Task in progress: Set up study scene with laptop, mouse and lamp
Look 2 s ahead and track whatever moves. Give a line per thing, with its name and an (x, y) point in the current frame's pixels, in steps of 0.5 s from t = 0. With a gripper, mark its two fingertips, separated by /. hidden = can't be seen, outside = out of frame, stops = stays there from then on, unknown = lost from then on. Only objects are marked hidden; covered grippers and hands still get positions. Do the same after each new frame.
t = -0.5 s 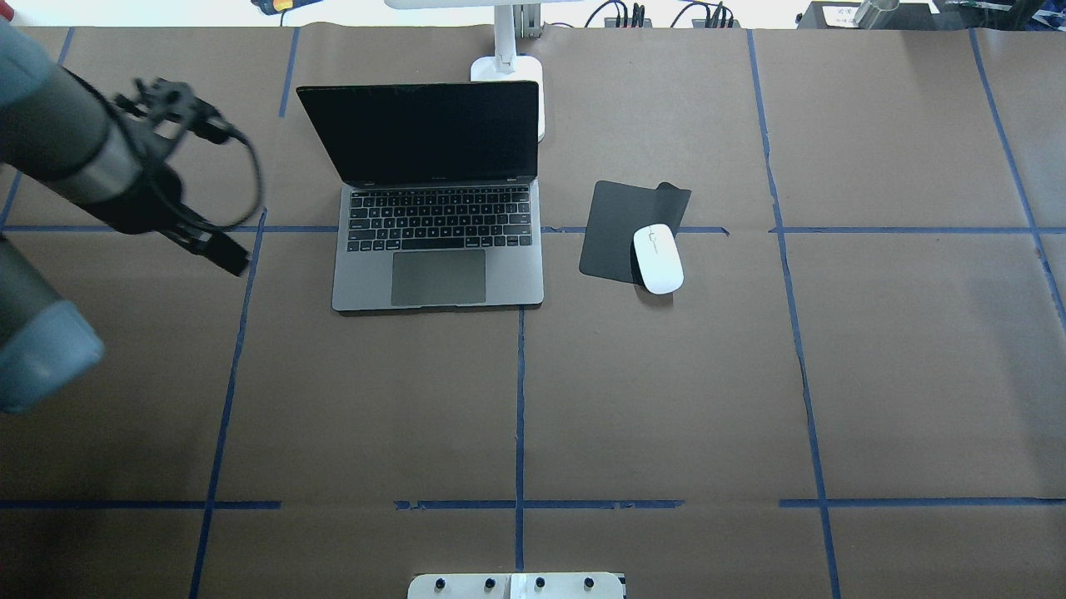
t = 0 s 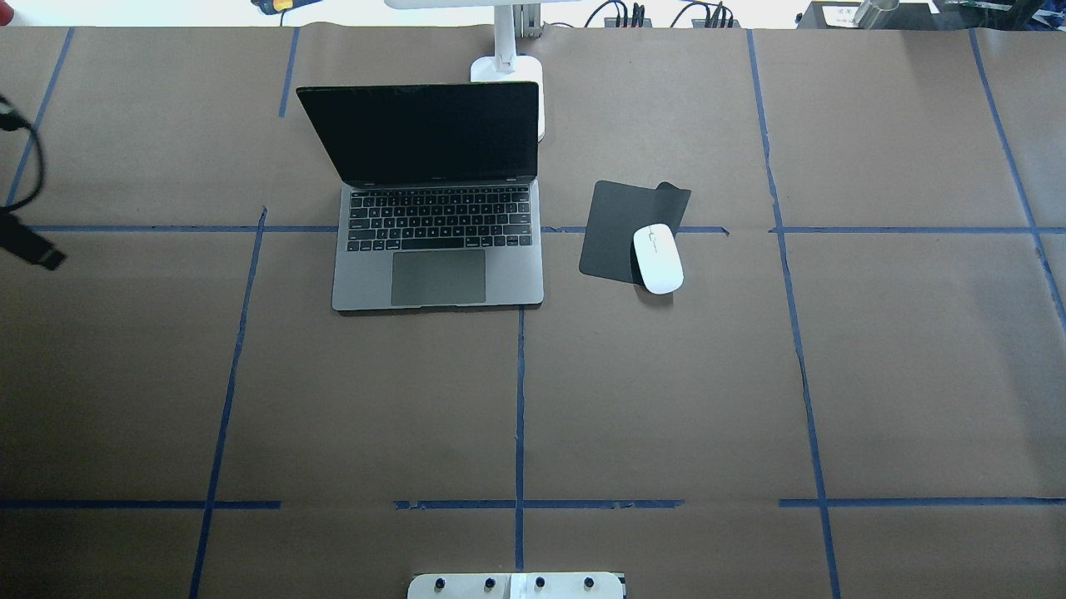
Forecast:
robot's left gripper: outside/(55, 266) outside outside outside outside

